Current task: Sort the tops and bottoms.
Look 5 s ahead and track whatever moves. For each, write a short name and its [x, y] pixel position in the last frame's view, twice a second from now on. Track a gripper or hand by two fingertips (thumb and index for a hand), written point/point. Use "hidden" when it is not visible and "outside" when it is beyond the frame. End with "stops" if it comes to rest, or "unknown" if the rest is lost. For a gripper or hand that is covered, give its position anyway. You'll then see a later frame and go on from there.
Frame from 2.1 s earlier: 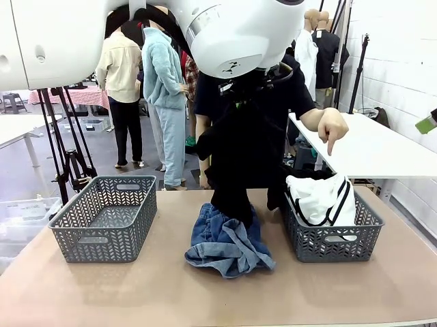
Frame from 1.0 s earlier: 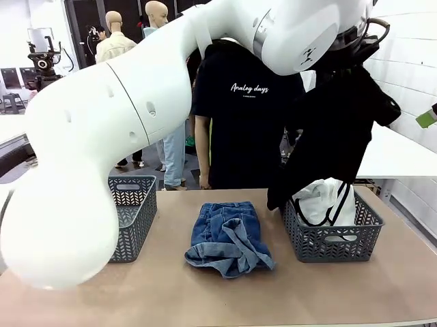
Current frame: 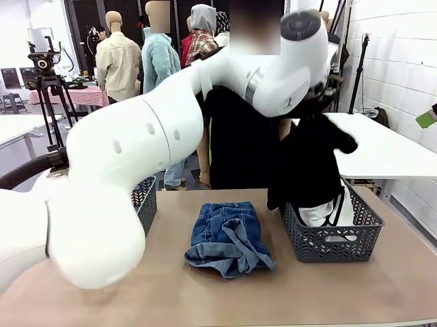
black garment: [315, 160] [314, 176] [315, 183] [315, 193] [318, 195] stops
robot's left gripper: [312, 114]/[311, 114] [313, 142]/[311, 143] [316, 149]/[315, 149] [323, 195]/[322, 196] [319, 209]/[318, 210] [320, 214]/[319, 215] [325, 210]/[314, 215] [335, 203]/[311, 213] [337, 201]/[310, 213] [337, 201]/[310, 213] [340, 190]/[309, 200]

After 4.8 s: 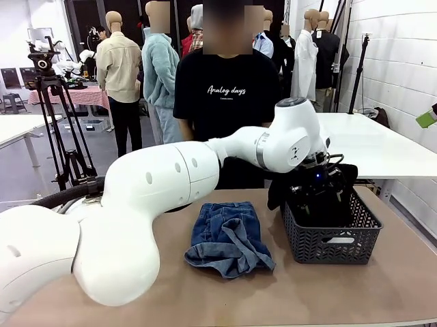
robot's left gripper: [338, 199]/[310, 211] [336, 174]/[301, 180] [328, 162]/[289, 165] [326, 164]/[288, 167] [294, 127]/[258, 125] [240, 101]/[203, 97] [186, 110]/[138, 106] [175, 125]/[126, 122] [162, 129]/[118, 125] [102, 139]/[73, 134] [103, 141]/[74, 135]

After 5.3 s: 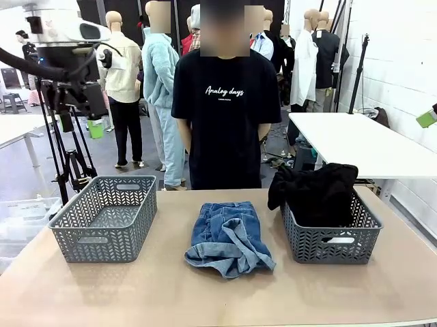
robot's left gripper: [97, 138]/[72, 132] [85, 144]/[72, 135] [104, 137]/[91, 127] [107, 134]/[92, 123] stops
robot's right gripper: outside/[421, 123] outside/[421, 123] outside/[421, 123] outside/[418, 124] [324, 127]/[304, 139] [260, 155]/[244, 168] [260, 151]/[243, 164] [244, 136]/[224, 151] [238, 167]/[219, 182] [241, 189]/[220, 203] [241, 211]/[219, 223]

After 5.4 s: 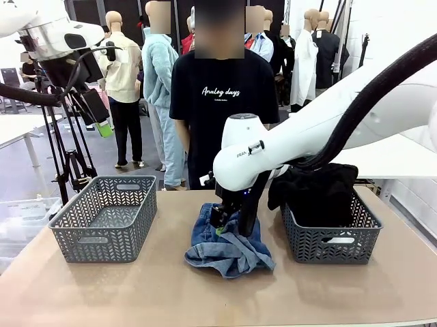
blue denim shorts: [229, 240] [229, 240] [228, 241] [226, 242] [224, 198] [222, 170] [221, 147] [225, 139] stops
hand on the right: outside outside outside outside outside outside outside outside [304, 158]/[308, 164] [328, 129]/[333, 138] [333, 124]/[339, 138]
robot's right gripper: [239, 221]/[218, 233] [235, 227]/[219, 238] [232, 233]/[226, 236] [226, 227]/[226, 228] [225, 146]/[224, 147] [222, 82]/[221, 83] [219, 78]/[218, 78] stops

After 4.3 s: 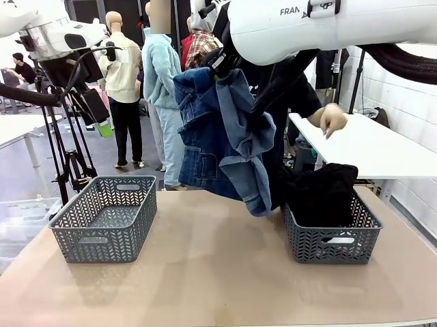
blue denim shorts: [225, 140] [223, 142] [225, 136] [226, 130] [246, 87] [320, 108] [310, 107] [312, 107] [318, 140] [321, 161] [322, 170]
hand on the right: [323, 132]/[327, 138] [335, 123]/[341, 138] [329, 124]/[336, 139] [324, 126]/[330, 141] [322, 123]/[327, 138] outside outside outside outside outside outside
robot's right gripper: [219, 79]/[218, 80] [219, 79]/[218, 80] [219, 79]/[218, 80] [220, 79]/[219, 79] [252, 19]/[251, 19] [319, 40]/[318, 40] [317, 39]/[316, 39] [316, 43]/[315, 44] [310, 92]/[309, 92] [322, 139]/[321, 139] [321, 146]/[320, 146]

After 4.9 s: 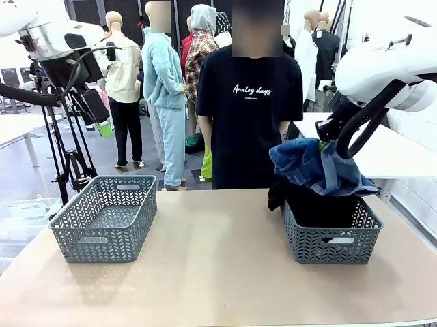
blue denim shorts: [322, 168] [322, 176] [322, 184] [322, 188] stops
robot's right gripper: [320, 149]/[319, 149] [327, 163]/[326, 163] [322, 198]/[321, 198] [316, 214]/[315, 214] [318, 206]/[315, 207] [329, 191]/[313, 190] [339, 179]/[314, 178] stops

